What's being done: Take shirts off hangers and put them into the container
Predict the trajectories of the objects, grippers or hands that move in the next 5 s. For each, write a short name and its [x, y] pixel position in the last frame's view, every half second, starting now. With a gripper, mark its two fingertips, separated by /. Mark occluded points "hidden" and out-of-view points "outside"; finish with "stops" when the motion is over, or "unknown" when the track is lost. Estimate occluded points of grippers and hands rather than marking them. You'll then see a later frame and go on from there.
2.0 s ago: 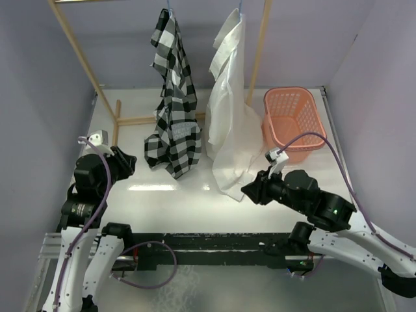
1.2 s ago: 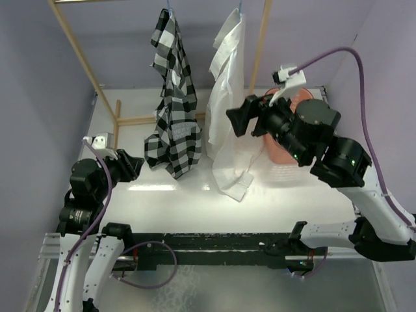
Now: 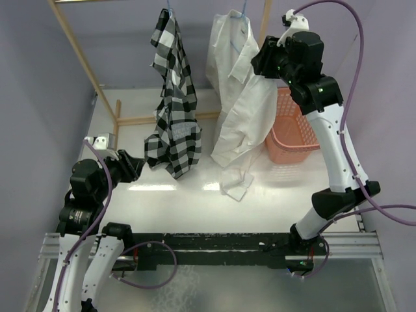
white shirt: [241, 101] [237, 101] [241, 97] [246, 99] [258, 119] [260, 149] [261, 179] [263, 181] [263, 181] stops
blue wire hanger: [242, 40] [238, 39] [242, 32] [249, 33] [259, 62] [254, 100] [250, 139] [249, 140] [249, 140] [247, 142] [245, 143]
robot's left gripper: [136, 158]/[144, 158] [136, 158]/[144, 158] [136, 158]/[145, 159] [139, 157]/[147, 159] [142, 155]/[151, 158] [150, 114]/[161, 123] [186, 91]/[196, 104] [207, 110]/[219, 123] [210, 108]/[221, 121] [219, 120]/[220, 120] [215, 119]/[215, 119]
robot's right gripper: [253, 59]/[264, 60] [251, 63]/[251, 63] [258, 49]/[258, 49] [266, 51]/[266, 51] [279, 91]/[279, 91] [287, 162]/[287, 162] [279, 163]/[279, 163] [278, 160]/[278, 160] [276, 162]/[276, 162] [276, 165]/[276, 165] [272, 169]/[280, 163]

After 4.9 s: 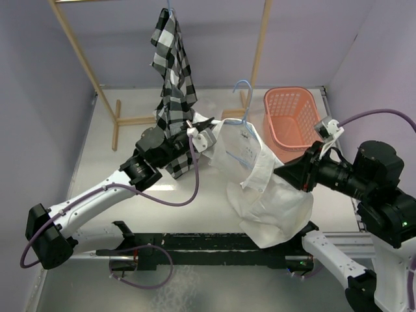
white shirt: [260, 183] [260, 178] [268, 164] [267, 161] [265, 160] [247, 149] [227, 134] [217, 127] [221, 136] [227, 145] [239, 159]
blue wire hanger: [245, 144] [243, 135] [261, 119] [265, 119] [266, 119] [241, 108] [215, 91] [199, 88] [206, 100] [215, 114] [219, 147]
black and white checkered shirt: [174, 105] [174, 104] [174, 104] [173, 103] [172, 103] [169, 97] [168, 92] [165, 88] stops
robot's left gripper: [215, 120]/[216, 120] [212, 111]/[212, 111] [223, 94]/[223, 94] [228, 91]/[228, 91] [214, 93]/[215, 93] [196, 91]/[196, 91] [142, 72]/[142, 72] [153, 82]/[153, 83] [160, 91]/[160, 91] [175, 97]/[175, 97] [168, 119]/[169, 119]
robot's right gripper: [274, 167]/[277, 165] [290, 157]/[310, 147] [285, 139]/[300, 136] [293, 133]/[296, 133] [315, 120]/[315, 120] [305, 117]/[305, 117] [307, 142]/[326, 141] [273, 138]/[289, 134] [267, 127]/[279, 123] [292, 131]/[292, 131] [307, 137]/[307, 137]

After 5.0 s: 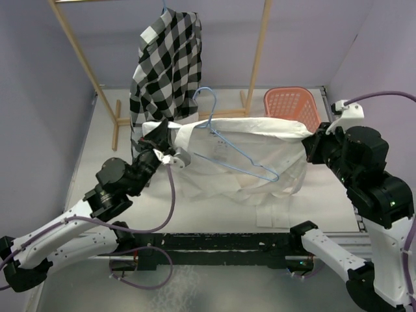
white shirt: [239, 159] [236, 170] [234, 180] [234, 181] [234, 181] [234, 181] [234, 181] [234, 179] stops
blue wire hanger: [219, 147] [228, 151] [237, 155] [242, 160] [243, 160] [244, 160] [248, 159] [273, 156] [275, 121] [247, 60] [246, 40]
robot's left gripper: [168, 120]/[168, 120] [184, 123]/[184, 123] [195, 128]/[195, 128] [203, 132]/[203, 132] [204, 133]/[204, 133] [207, 133]/[207, 133] [205, 131]/[208, 135] [191, 114]/[210, 138] [179, 137]/[180, 138] [170, 146]/[184, 160] [170, 147]/[184, 161]
robot's right gripper: [306, 137]/[306, 137] [289, 148]/[303, 145] [265, 159]/[273, 153] [264, 159]/[270, 153] [259, 158]/[264, 154] [257, 159]/[260, 157] [258, 158]/[258, 158] [285, 165]/[285, 165] [289, 133]/[289, 133] [250, 61]/[250, 61] [249, 46]/[249, 46]

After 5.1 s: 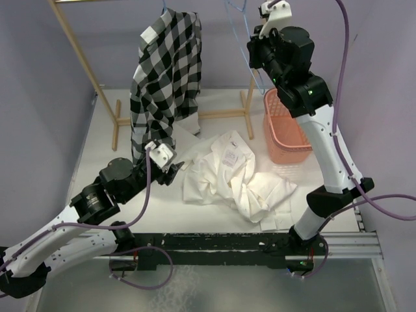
blue wire hanger: [246, 38] [240, 33] [230, 33] [234, 31] [232, 30] [230, 29] [234, 32] [233, 36] [228, 36] [233, 36] [235, 35]
robot's right gripper: [250, 42]/[250, 42] [242, 38]/[242, 38] [242, 49]/[258, 45] [227, 50]/[242, 45] [233, 51]/[248, 45] [253, 43]/[271, 38] [253, 45]/[271, 39] [241, 47]/[256, 42] [228, 53]/[240, 49] [228, 51]/[236, 49] [235, 48]/[235, 48]

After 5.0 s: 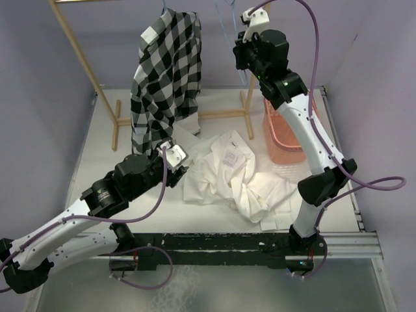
white shirt: [233, 177] [233, 177] [233, 177] [233, 177] [233, 177] [233, 177] [231, 176] [227, 174] [222, 171] [218, 170] [225, 164]
blue wire hanger: [235, 35] [237, 23] [235, 34] [233, 40] [233, 40] [235, 40] [232, 40] [234, 40] [230, 40] stops
robot's left gripper: [177, 153]/[188, 166] [178, 154]/[189, 167] [178, 154]/[189, 167] [174, 150]/[193, 169] [187, 142]/[206, 148] [180, 167]/[195, 167] [194, 173]/[206, 172] [215, 182]/[224, 186] [222, 187]/[230, 193] [220, 192]/[228, 198] [214, 171]/[224, 181]
robot's right gripper: [235, 48]/[235, 48] [238, 36]/[238, 36] [238, 55]/[242, 54] [256, 81]/[275, 76] [254, 167]/[267, 165] [249, 192]/[263, 194] [244, 192]/[257, 197] [232, 174]/[246, 179] [216, 170]/[230, 172] [213, 176]/[221, 176] [225, 168]/[225, 168]

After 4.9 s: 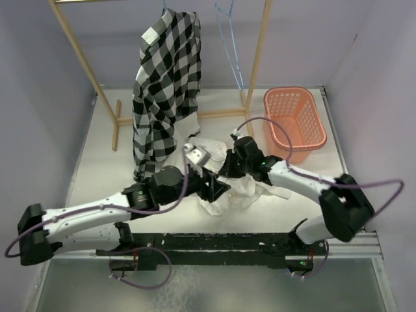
white shirt: [219, 171] [263, 121] [292, 86] [310, 62] [294, 106] [286, 121] [287, 125] stops
robot's left gripper: [219, 175]/[229, 185] [171, 151]/[183, 162] [142, 154]/[158, 164] [140, 160]/[156, 168] [140, 161]/[157, 169] [138, 161]/[155, 169] [140, 161]/[157, 170] stops
robot's right gripper: [221, 172]/[222, 172] [277, 104]/[277, 104] [325, 22]/[326, 22] [351, 2]/[351, 2] [305, 71]/[305, 71] [281, 129]/[281, 129] [276, 134]/[286, 138] [284, 96]/[296, 100] [269, 107]/[278, 109] [263, 107]/[269, 107] [265, 107]/[269, 107]

